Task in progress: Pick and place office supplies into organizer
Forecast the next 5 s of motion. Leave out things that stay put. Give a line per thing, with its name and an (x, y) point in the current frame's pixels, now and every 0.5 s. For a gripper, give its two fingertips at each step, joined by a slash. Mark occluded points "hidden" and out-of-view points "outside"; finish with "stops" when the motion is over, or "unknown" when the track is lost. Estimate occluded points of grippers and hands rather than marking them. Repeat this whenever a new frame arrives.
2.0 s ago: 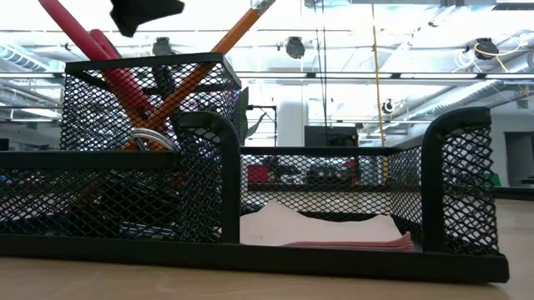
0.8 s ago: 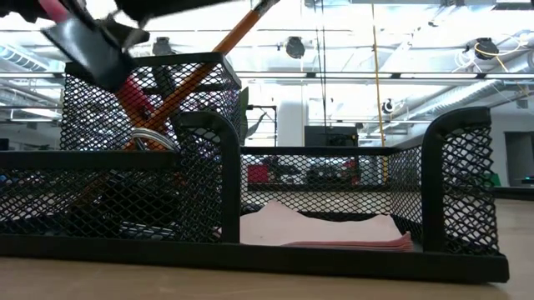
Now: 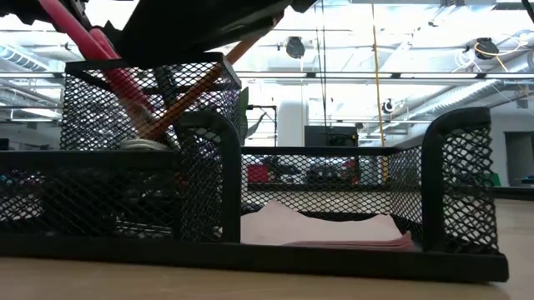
black binder clip: (88, 198) (101, 201) (107, 203) stops
robot's left gripper: (150, 42)/outside (150, 43)/outside (154, 50)/(142, 6) (151, 40)/outside (148, 49)/(128, 3) (150, 64)/(132, 24) (155, 71)/(144, 31) (155, 80)/(148, 43) (153, 83)/(141, 54) (147, 116)/(144, 93) (129, 133)/(110, 113)
robot's right gripper: (145, 62)/(154, 65) outside outside (295, 73)/(298, 78) (311, 113)/(310, 116) (325, 58)/(321, 66) (358, 46)/(354, 54) (386, 29)/(380, 37) (396, 37)/(390, 45) stops

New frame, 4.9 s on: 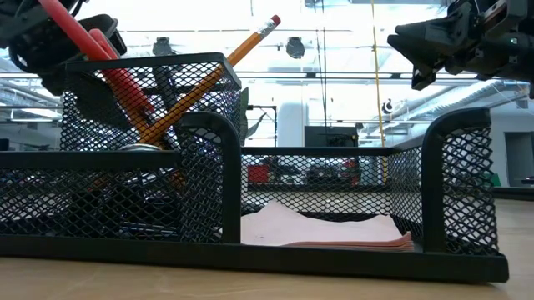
robot's left gripper: (132, 128)/(113, 106) (120, 162)/(118, 145) (131, 193)/(149, 177) (124, 195)/(150, 176) (137, 177)/(172, 166) (133, 174)/(176, 165) (130, 185)/(170, 179) (144, 188)/(184, 178) (146, 203)/(188, 196) (133, 203)/(177, 199) (121, 203)/(164, 203)

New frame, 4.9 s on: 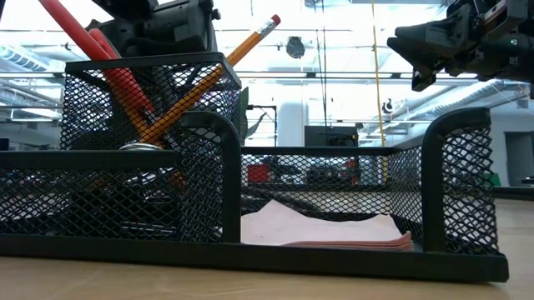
black pen: (267, 197) (332, 202) (352, 203) stops
robot's left gripper: (124, 203)/(168, 202) (122, 190)/(164, 191) (134, 204)/(177, 205) (141, 206)/(172, 206) (153, 207)/(164, 207) (166, 198)/(173, 198) (203, 171)/(208, 170) (236, 108)/(240, 107) outside outside outside
robot's right gripper: (396, 40)/(390, 48) (396, 40)/(390, 48) (396, 40)/(390, 48) (396, 42)/(390, 49) (396, 42)/(390, 49) (396, 42)/(390, 49) (396, 42)/(390, 49) (396, 49)/(389, 57) (396, 57)/(389, 63) stops

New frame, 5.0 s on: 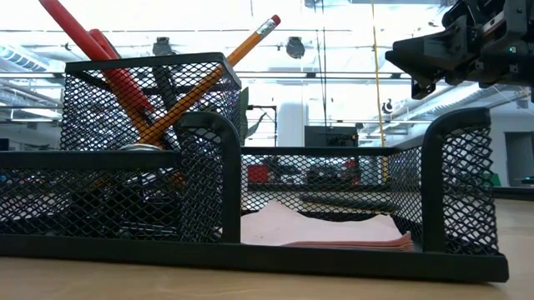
robot's right gripper: (396, 56)/(389, 63) (396, 56)/(389, 63) (393, 54)/(388, 61) (399, 7)/(393, 18) (394, 22)/(388, 33) outside outside outside outside outside outside

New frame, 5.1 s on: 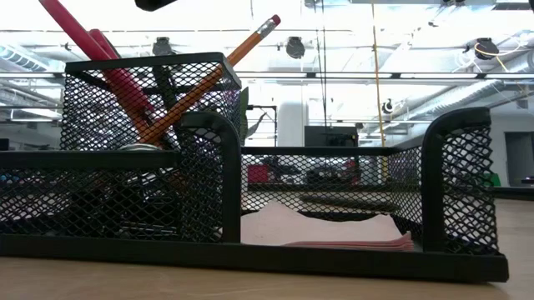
yellow eraser: hidden hidden hidden hidden hidden hidden hidden hidden (109, 110) (73, 189) (73, 189)
robot's right gripper: outside outside outside outside outside outside outside (135, 14)/(139, 17) (133, 51)/(144, 56) outside outside

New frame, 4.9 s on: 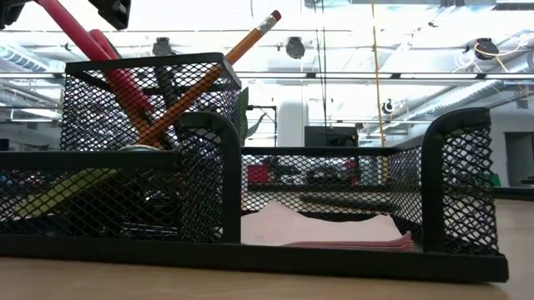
black pen: (352, 203) (352, 203) (352, 203) (352, 203) (353, 203) (354, 203) (351, 193) (329, 143) (306, 93) (286, 41) (273, 23)
robot's right gripper: outside (334, 56)/(341, 60) (346, 161)/(351, 160) (363, 185)/(367, 183) (372, 201)/(377, 197) (384, 211)/(387, 206) (380, 204)/(382, 202) (358, 170)/(360, 169) (317, 92)/(318, 92) (292, 41)/(293, 43) (278, 22)/(279, 24)

